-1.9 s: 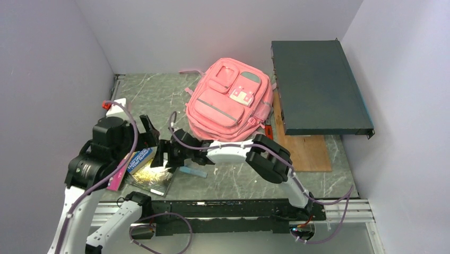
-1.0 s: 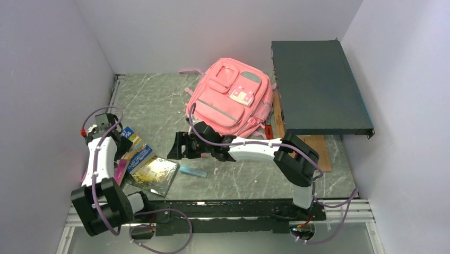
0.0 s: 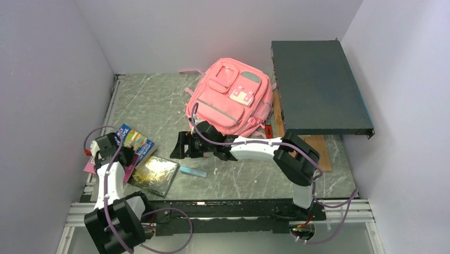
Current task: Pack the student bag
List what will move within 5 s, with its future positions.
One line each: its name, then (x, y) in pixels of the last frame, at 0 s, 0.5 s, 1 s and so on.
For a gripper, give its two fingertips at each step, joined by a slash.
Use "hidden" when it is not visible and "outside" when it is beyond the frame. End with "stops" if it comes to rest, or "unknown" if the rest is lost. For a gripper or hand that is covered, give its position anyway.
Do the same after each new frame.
pink book: (112, 163) (139, 166) (143, 167) (143, 168) (143, 169) (147, 154) (166, 112) (170, 92) (171, 91) (170, 93) (166, 101)
robot's left gripper: (134, 155)/(135, 154) (158, 163)/(159, 161) (133, 144)/(151, 134) (128, 140)/(150, 134) (130, 138)/(152, 134) (130, 138)/(151, 134) (133, 138)/(154, 134) (163, 135)/(171, 130) (170, 126)/(174, 129) (168, 118)/(170, 122) (168, 117)/(168, 117)
robot's right gripper: (171, 156)/(184, 155) (175, 150)/(188, 149) (162, 154)/(172, 152) (156, 165)/(164, 165) (152, 166)/(153, 166) (157, 152)/(157, 152) (179, 125)/(179, 125) (184, 109)/(184, 109) (188, 102)/(188, 102) (183, 107)/(183, 107) (174, 120)/(174, 120)

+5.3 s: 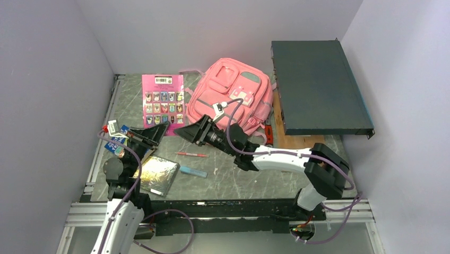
pink book: (163, 105) (179, 114) (195, 123) (197, 131) (198, 116) (191, 124) (189, 125) (148, 119) (141, 129) (145, 135) (146, 134)
robot's left gripper: (168, 121)/(168, 121) (180, 127)/(180, 127) (187, 138)/(187, 138) (188, 143)/(188, 144) (181, 135)/(184, 141) (181, 124)/(182, 128) (181, 132)/(181, 134) (147, 123)/(148, 123) (143, 144)/(143, 144) stops
robot's right gripper: (174, 129)/(179, 131) (198, 125)/(207, 122) (208, 121)/(212, 114) (210, 127)/(210, 127) (214, 115)/(214, 115) (209, 122)/(209, 122) (206, 123)/(206, 123) (210, 122)/(217, 118) (206, 134)/(214, 129) (202, 135)/(209, 129) (207, 132)/(210, 129)

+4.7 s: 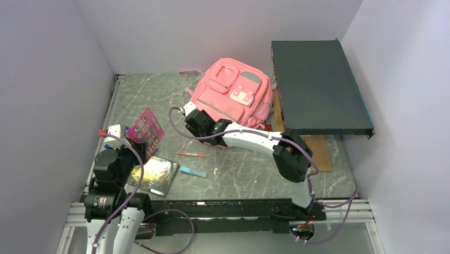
pink book: (146, 134) (146, 133) (146, 133) (146, 133) (147, 133) (148, 133) (161, 136) (179, 135) (189, 122) (199, 114) hidden
robot's left gripper: (145, 142)/(145, 142) (146, 141)/(146, 141) (145, 140)/(146, 140) (146, 140)/(146, 140) (147, 140)/(147, 140) (147, 140)/(147, 140) (153, 140)/(153, 140) (177, 145)/(177, 145) (185, 126)/(185, 126) (206, 110)/(206, 110) (221, 102)/(221, 102)
robot's right gripper: (203, 133)/(210, 126) (207, 131)/(211, 128) (207, 130)/(212, 126) (207, 129)/(213, 124) (205, 126)/(210, 122) (207, 125)/(207, 125) (202, 120)/(202, 120) (201, 107)/(201, 107) (198, 102)/(198, 102) (197, 100)/(197, 100) (204, 94)/(204, 94)

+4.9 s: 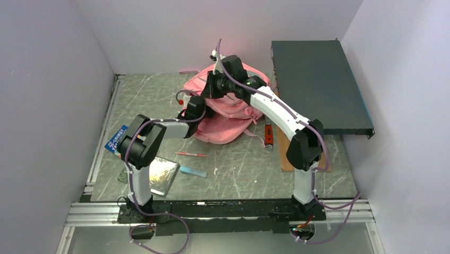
robot's left gripper: (222, 103)/(222, 103) (215, 116)/(220, 104) (222, 111)/(224, 108) (204, 130)/(215, 120) (193, 125)/(206, 124) (155, 121)/(175, 123) (123, 130)/(148, 129) (106, 136)/(132, 131) (106, 137)/(132, 131) (105, 138)/(131, 132) (100, 141)/(125, 134)
robot's right gripper: (201, 96)/(201, 96) (205, 97)/(205, 97) (206, 95)/(206, 95) (201, 101)/(201, 101) (205, 108)/(205, 108) (211, 107)/(212, 106) (195, 121)/(209, 114) (161, 137)/(176, 134) (153, 147)/(166, 150) (148, 145)/(159, 151) (144, 143)/(152, 150)

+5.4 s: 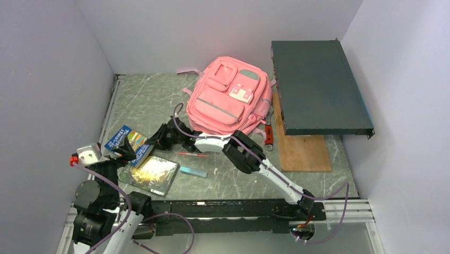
blue paperback book: (129, 146) (147, 126) (206, 124) (222, 130) (225, 141) (218, 145) (215, 145) (205, 141) (144, 116) (133, 116) (134, 116)
robot's left gripper: (99, 142)/(125, 134) (103, 139)/(129, 132) (136, 127)/(160, 131) (186, 119)/(198, 131) (202, 129)/(203, 138) (193, 123)/(197, 139) (203, 140)/(200, 151) (197, 138)/(198, 142) (139, 124)/(145, 123) (130, 126)/(135, 125) (130, 127)/(136, 125)
robot's right gripper: (147, 143)/(149, 145) (161, 122)/(164, 122) (217, 122)/(220, 120) (243, 126)/(245, 125) (244, 137)/(244, 135) (240, 139)/(239, 136) (235, 140)/(234, 137) (229, 132)/(232, 126) (221, 126)/(230, 121) (203, 125)/(209, 121) (207, 129)/(210, 126)

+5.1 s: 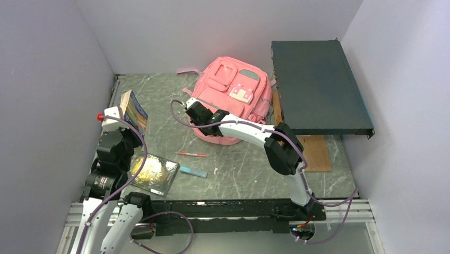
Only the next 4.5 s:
blue paperback book: (134, 116) (138, 118) (147, 121) (184, 135) (199, 126) hidden hidden hidden hidden hidden
robot's left gripper: (131, 127)/(136, 125) (131, 127)/(137, 125) (144, 129)/(149, 128) (180, 141)/(182, 139) (196, 130)/(197, 127) (211, 113)/(211, 111) (217, 99)/(220, 89) (216, 113)/(219, 107) (231, 103)/(232, 100) (225, 115)/(233, 102)
robot's right gripper: (208, 128)/(210, 126) (209, 126)/(209, 126) (210, 118)/(210, 118) (210, 103)/(210, 103) (203, 103)/(203, 103) (200, 102)/(200, 102) (203, 93)/(203, 93) (208, 101)/(208, 101) (212, 96)/(212, 96) (215, 95)/(215, 95)

